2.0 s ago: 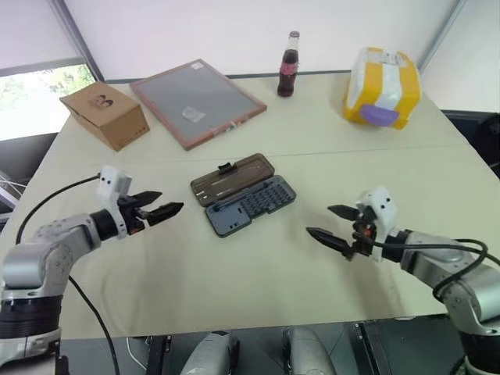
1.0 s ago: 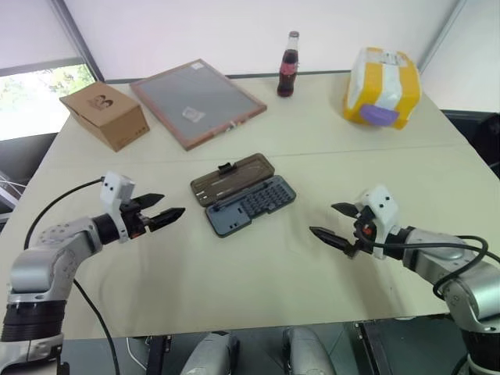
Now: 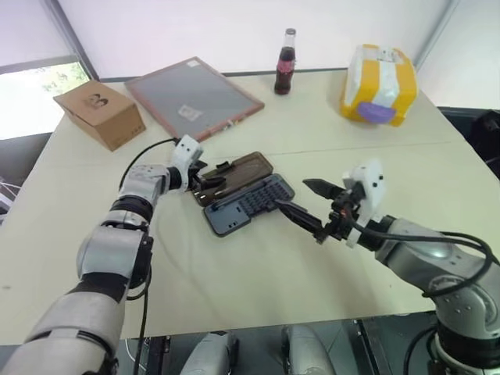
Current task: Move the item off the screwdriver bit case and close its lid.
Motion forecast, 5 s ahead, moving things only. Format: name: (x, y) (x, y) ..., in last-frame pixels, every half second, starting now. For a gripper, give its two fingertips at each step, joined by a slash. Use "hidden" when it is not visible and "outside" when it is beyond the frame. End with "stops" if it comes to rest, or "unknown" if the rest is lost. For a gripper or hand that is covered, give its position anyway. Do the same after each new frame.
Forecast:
screwdriver bit case with translucent brown lid: (243, 195) (246, 197) (266, 218) (271, 228) (271, 230) (270, 230) (271, 230) (269, 233) (267, 236) stops
left gripper: (209, 165)/(227, 180) (217, 174)/(223, 181) (249, 186)/(250, 189) (256, 193)/(256, 196) (249, 176)/(252, 198) (239, 220)/(240, 233) (238, 246)/(237, 250) (238, 249)/(237, 252) stops
right gripper: (302, 180)/(274, 200) (317, 186)/(290, 205) (341, 231)/(322, 259) (344, 237)/(325, 267) (341, 233)/(323, 262) (333, 188)/(313, 212) (312, 180)/(296, 203) (293, 188)/(284, 206) (284, 195)/(281, 207) (288, 184)/(280, 205) (282, 190)/(278, 207)

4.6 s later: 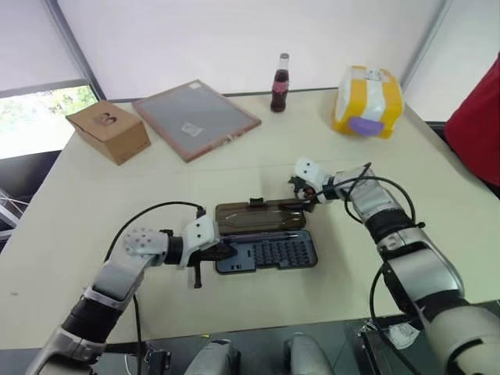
left gripper: (238, 251)/(237, 253) (237, 252)/(236, 254) (237, 251)/(236, 254) (232, 233)/(231, 235) (217, 189)/(215, 192) (228, 201)/(228, 203) (234, 225)/(233, 227) (240, 248)/(239, 251) (238, 256)/(237, 258) (236, 258)/(235, 260) (235, 261)/(235, 264)
right gripper: (287, 182)/(278, 205) (281, 192)/(278, 207) (277, 199)/(278, 206) (280, 196)/(282, 200) (280, 192)/(282, 197) (281, 191)/(282, 195) (281, 195)/(279, 206) (281, 198)/(277, 217) (284, 191)/(279, 211) (277, 190)/(275, 205) (263, 193)/(264, 201)

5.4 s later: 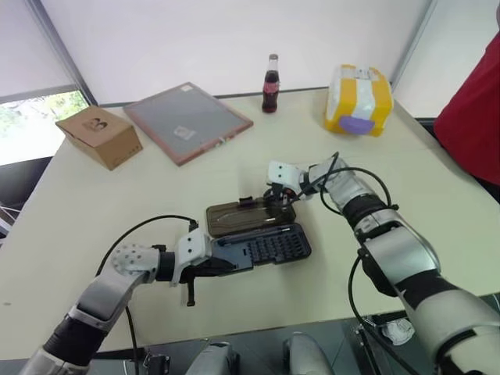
screwdriver bit case with translucent brown lid: (257, 236) (256, 236) (261, 236) (267, 237) (270, 237) (268, 237) (264, 237) (260, 240) (261, 232) (259, 230) (259, 228)
left gripper: (237, 266)/(236, 268) (235, 266)/(234, 268) (233, 263)/(233, 265) (231, 259)/(230, 262) (231, 254)/(230, 256) (230, 252)/(229, 254) (228, 252)/(227, 255) (225, 255)/(224, 257) (230, 255)/(229, 257) (209, 206)/(208, 208) (199, 187)/(198, 189)
right gripper: (263, 195)/(263, 203) (262, 184)/(259, 205) (267, 192)/(265, 206) (276, 197)/(275, 206) (271, 202)/(275, 205) (283, 183)/(279, 198) (280, 188)/(275, 207) (273, 202)/(274, 209) (276, 187)/(277, 192) (278, 187)/(279, 191) (280, 186)/(281, 190)

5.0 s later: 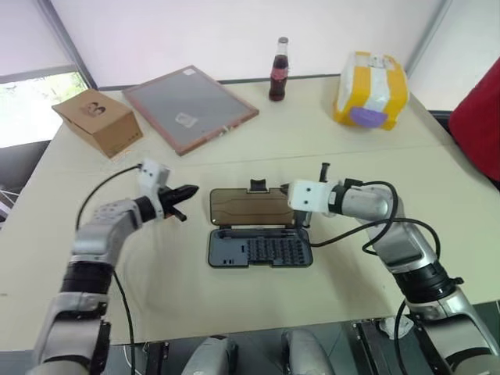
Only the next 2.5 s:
screwdriver bit case with translucent brown lid: (259, 228) (259, 227) (265, 230) (272, 245) (270, 244) (268, 240)
left gripper: (199, 187)/(198, 189) (225, 202)/(225, 204) (238, 197)/(237, 200) (257, 207)/(255, 209) (270, 207)/(268, 209) (268, 220)/(266, 221)
right gripper: (280, 186)/(281, 190) (290, 176)/(286, 190) (323, 157)/(303, 197) (301, 227)/(289, 266) (271, 273)/(271, 276) (263, 262)/(262, 265)

